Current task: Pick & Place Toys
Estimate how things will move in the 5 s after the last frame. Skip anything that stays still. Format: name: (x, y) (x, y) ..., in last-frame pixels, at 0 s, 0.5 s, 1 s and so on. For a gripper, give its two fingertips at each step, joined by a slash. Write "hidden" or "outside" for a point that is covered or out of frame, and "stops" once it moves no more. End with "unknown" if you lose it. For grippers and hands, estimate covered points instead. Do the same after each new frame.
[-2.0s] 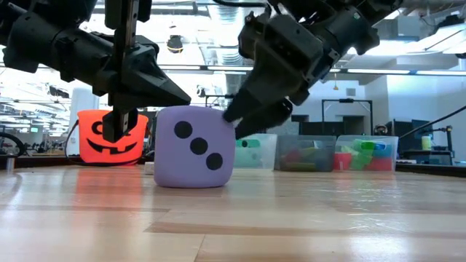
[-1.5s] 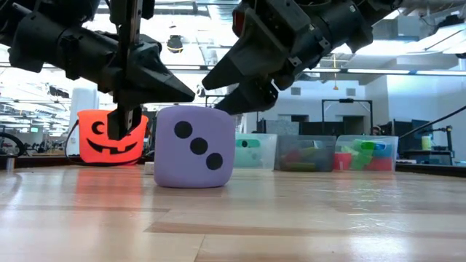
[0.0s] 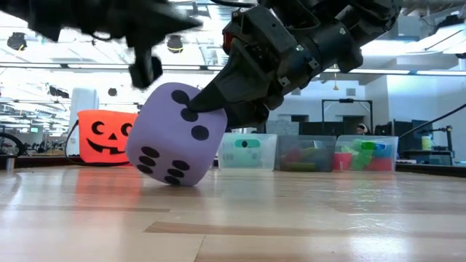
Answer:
purple foam die: (176, 135) (166, 142) (159, 148) (159, 148) (159, 148) (159, 148) (160, 148) (163, 148) (165, 148) (177, 148) (181, 148)
robot's left gripper: (203, 29)/(203, 29) outside (135, 68)/(135, 68) (120, 100)/(120, 96) (120, 136)/(119, 132) (133, 130)/(133, 126) (150, 128)/(152, 125) (124, 161)/(124, 158) (114, 148)/(114, 147) (145, 142)/(145, 142) (153, 138)/(153, 138)
robot's right gripper: (194, 117)/(201, 135) (220, 36)/(224, 50) (230, 16)/(234, 37) (228, 16)/(234, 64) (210, 72)/(218, 106) (198, 77)/(211, 117) (205, 105)/(205, 121) (205, 110)/(205, 124) stops

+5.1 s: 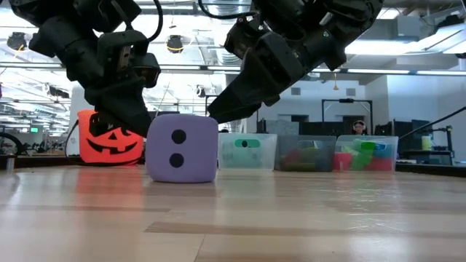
robot's left gripper: (155, 137)/(155, 137) (160, 133)/(160, 133) (160, 133)/(160, 133) (160, 133)/(160, 133) (161, 133)/(161, 133) (169, 128)/(169, 128) stops
robot's right gripper: (207, 109)/(205, 123) (206, 108)/(205, 123) (191, 83)/(197, 112) (202, 106)/(210, 128) (205, 113)/(214, 131) (202, 112)/(213, 129) (202, 111)/(217, 130) (205, 114)/(228, 136) (201, 106)/(228, 127) (199, 99)/(228, 125) (170, 120)/(210, 135)

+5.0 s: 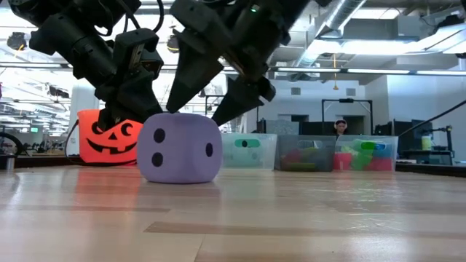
purple foam die: (179, 148) (181, 146) (185, 144) (184, 145) (185, 140) (185, 141) (188, 142) (199, 141) (214, 142) (218, 145) (223, 148)
robot's left gripper: (169, 128)/(169, 128) (170, 127)/(170, 127) (170, 128)/(170, 128) (170, 128)/(170, 128) (170, 127)/(170, 127) (170, 127)/(170, 127) (170, 127)/(170, 127) (170, 127)/(170, 127) (174, 92)/(174, 92) (169, 54)/(169, 54) (188, 64)/(189, 54)
robot's right gripper: (170, 120)/(210, 135) (175, 133)/(218, 145) (187, 140)/(225, 148) (181, 122)/(217, 129) (180, 117)/(216, 125) (183, 121)/(215, 129) (190, 110)/(205, 115) (198, 111)/(198, 111) (224, 78)/(224, 78) (232, 78)/(238, 81) (272, 44)/(285, 58)

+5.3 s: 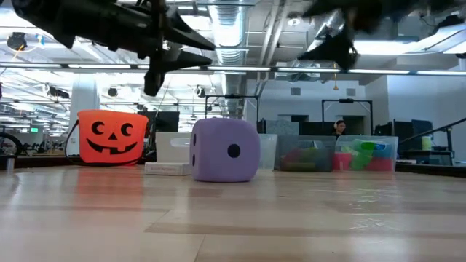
robot's left gripper: (212, 60)/(215, 49) (210, 72)/(214, 61) (210, 71)/(214, 60) (215, 86)/(215, 86) (234, 94)/(234, 94) (225, 101)/(225, 101) (191, 137)/(191, 137) (199, 145)/(199, 145) stops
robot's right gripper: (295, 18)/(294, 58) (336, 101)/(309, 114) (313, 107)/(288, 119) (272, 120)/(256, 129) (259, 115)/(245, 124) (254, 124)/(244, 129) (254, 121)/(239, 129) (251, 112)/(237, 126) (240, 94)/(230, 115) (242, 93)/(230, 115) (240, 100)/(230, 116)

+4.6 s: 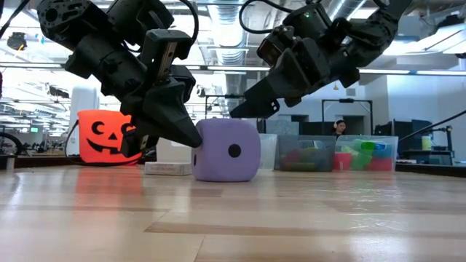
purple foam die: (226, 150) (226, 150) (229, 150) (218, 144) (207, 142) (208, 142) (230, 133) (251, 124) (246, 125) (242, 126) (239, 127)
clear plastic bin with teal toy: (247, 151) (247, 151) (247, 151) (247, 151) (247, 151) (247, 151) (247, 151) (247, 151) (243, 152) (239, 152) (237, 152)
robot's left gripper: (199, 144)/(199, 144) (199, 144)/(199, 144) (204, 140)/(204, 140) (209, 137)/(209, 137) (207, 134)/(207, 134) (200, 76)/(200, 76) outside outside outside outside outside
robot's right gripper: (242, 95)/(229, 115) (241, 101)/(230, 117) (247, 107)/(231, 118) (223, 142)/(215, 148) (207, 124)/(205, 139) (210, 124)/(213, 139) (241, 73)/(249, 84) (252, 108)/(259, 115) (238, 114)/(246, 123) (228, 75)/(242, 97) (219, 33)/(235, 68)

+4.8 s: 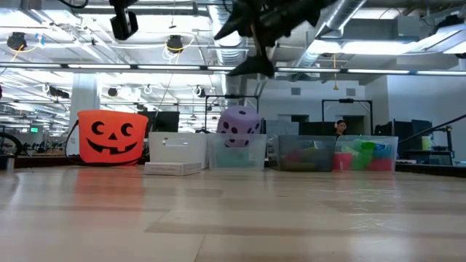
robot's left gripper: outside outside (270, 43)/(289, 30) (191, 82)/(218, 71) (174, 149)/(213, 127) (167, 156)/(208, 128) (156, 191)/(197, 174) (112, 159)/(152, 148) (134, 170)/(172, 160) (155, 176)/(190, 168) (155, 178)/(191, 170)
robot's right gripper: (216, 41)/(229, 75) outside/(265, 20) outside outside outside outside outside outside stops

